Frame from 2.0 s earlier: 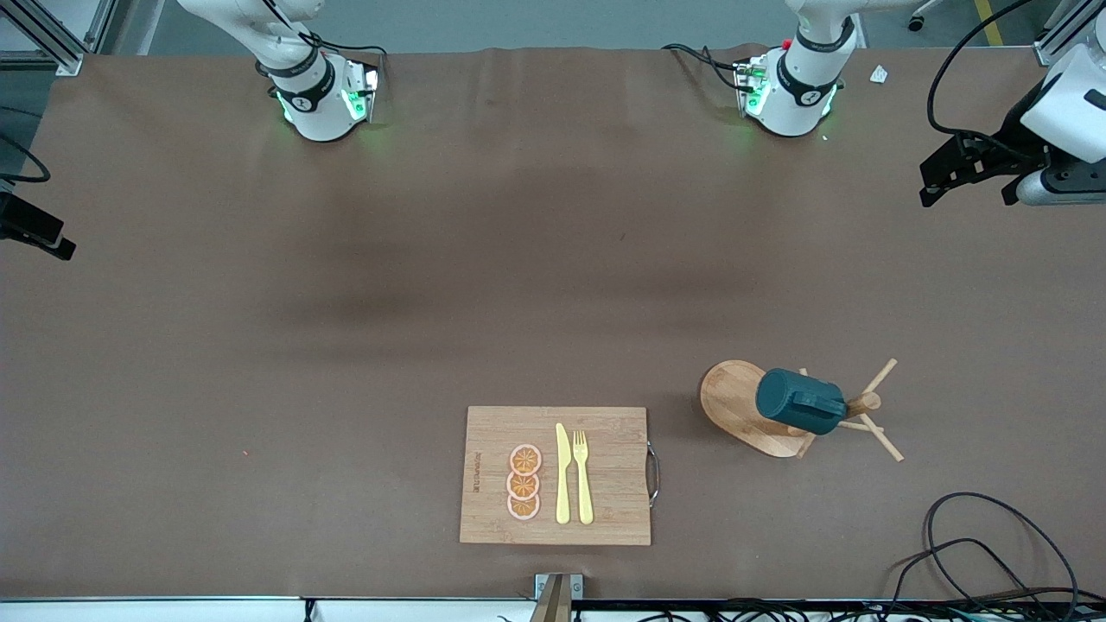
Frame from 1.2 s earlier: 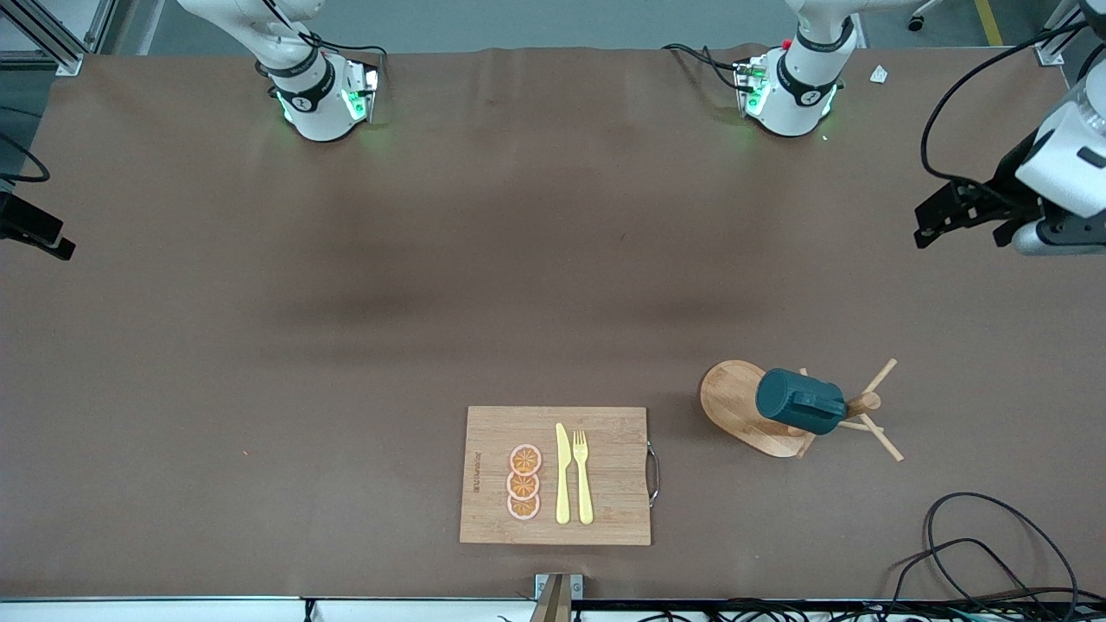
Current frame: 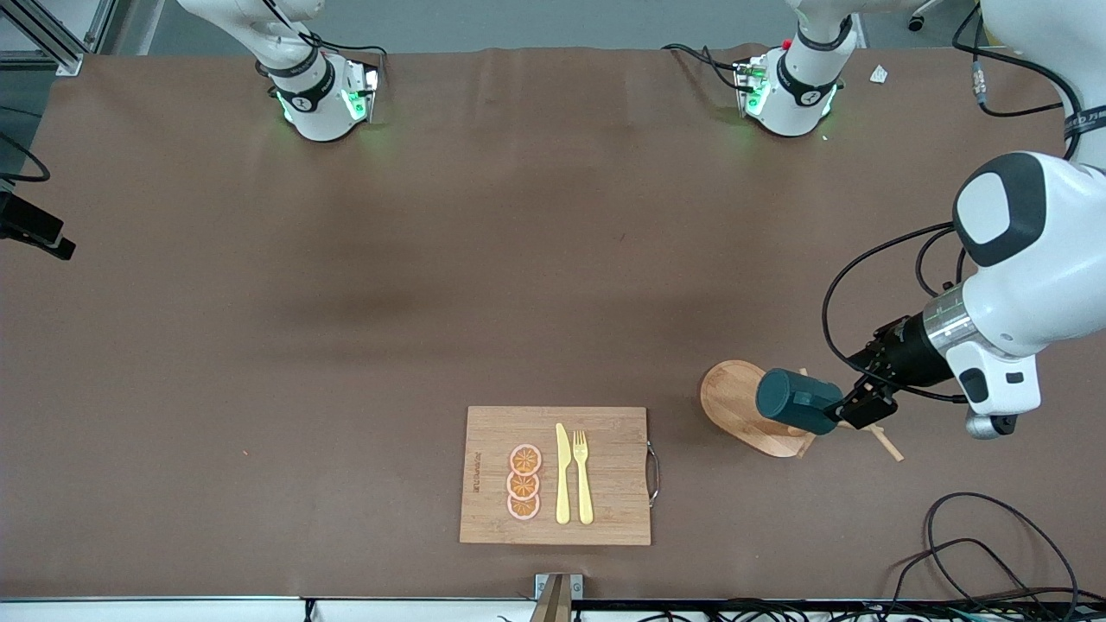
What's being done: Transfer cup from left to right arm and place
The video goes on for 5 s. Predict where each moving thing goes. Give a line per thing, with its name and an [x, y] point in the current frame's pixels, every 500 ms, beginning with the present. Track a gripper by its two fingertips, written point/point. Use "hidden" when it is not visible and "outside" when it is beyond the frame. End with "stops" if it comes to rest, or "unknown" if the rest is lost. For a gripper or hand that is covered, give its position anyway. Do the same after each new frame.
dark teal cup: [800, 401] [800, 401] [800, 401] [800, 401] [800, 401] [799, 401] [790, 396] [755, 376] [699, 368] [639, 357] [590, 340]
robot's left gripper: [829, 416]/[849, 368] [806, 426]/[811, 370] [801, 429]/[803, 372] [797, 430]/[799, 374] [788, 430]/[792, 375] [790, 429]/[794, 378] [786, 422]/[792, 375] [743, 396]/[758, 351] [671, 365]/[709, 336] [609, 350]/[651, 331] [561, 337]/[600, 319]

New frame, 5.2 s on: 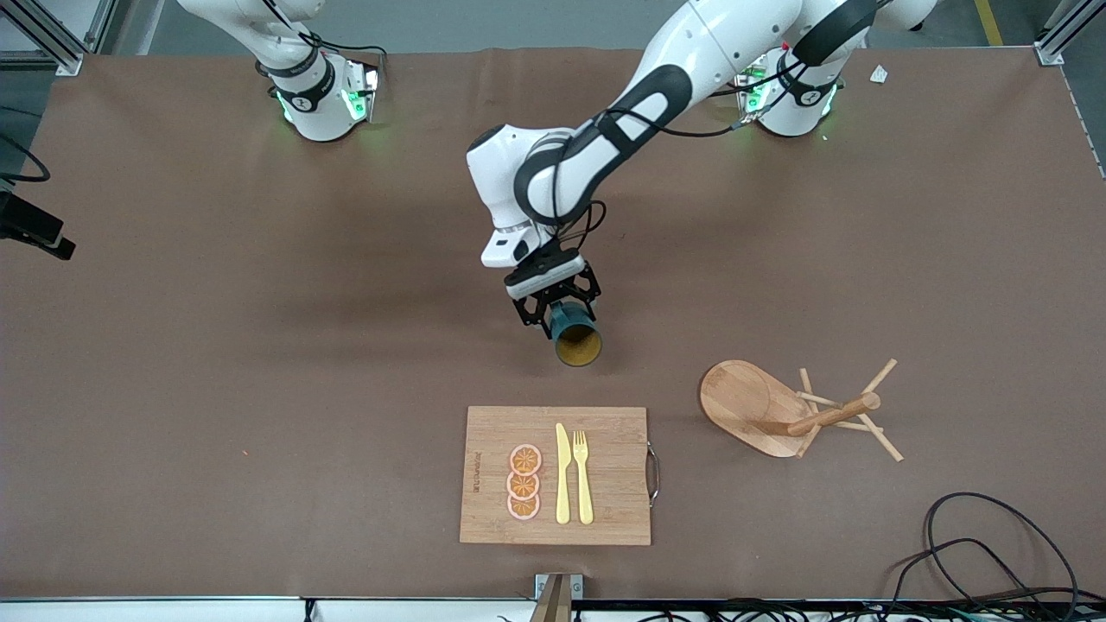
dark teal cup: [574, 335] [557, 329] [540, 322] stops
robot's left gripper: [551, 336]/[590, 320] [532, 342]/[570, 331] [521, 332]/[559, 324] [519, 317]/[562, 307] [504, 270]/[543, 251] [515, 263]/[549, 233] [573, 274]/[615, 236] [712, 344]/[763, 304] [844, 349]/[902, 313] [924, 303]/[992, 277] [1011, 262]/[1085, 244]
robot's right gripper: outside/[68, 252] outside/[68, 252] outside/[68, 252] outside/[68, 252] outside/[68, 252] outside/[70, 252] [25, 257]/[98, 260] [207, 307]/[269, 307] [425, 308]/[477, 324] [529, 300]/[571, 322] [538, 304]/[571, 321]

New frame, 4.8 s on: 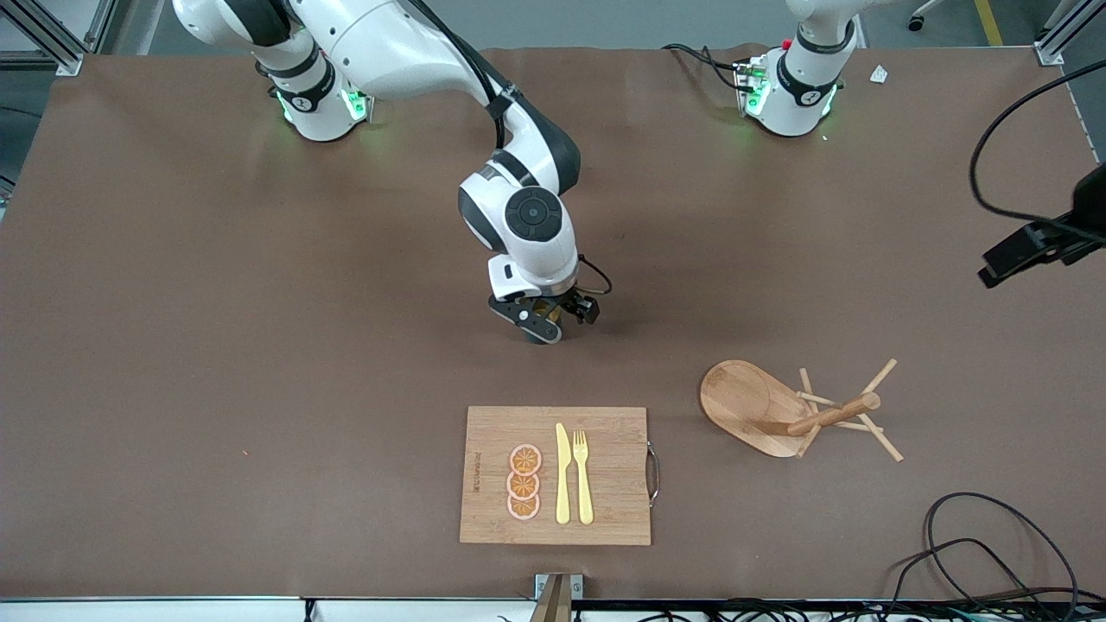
dark teal cup: [539, 316] [536, 317] [458, 342] [380, 367] [309, 391] [247, 412] [237, 418] [244, 417] stops
robot's left gripper: [986, 281]/[1057, 260] [1026, 225]/outside [990, 214]/[1071, 206] [963, 207]/[1039, 202] [928, 203]/[1004, 203] [932, 203]/[1008, 202] [932, 203]/[1008, 202] [935, 202]/[1011, 201] stops
robot's right gripper: [540, 297]/[580, 319] [544, 315]/[556, 321] [543, 328]/[545, 329] [437, 357]/[439, 358] [286, 388]/[288, 388] [220, 406]/[222, 405] [248, 410]/[250, 409] [230, 425]/[256, 415] [143, 414]/[200, 396] [56, 336]/[123, 334] outside/[70, 260]

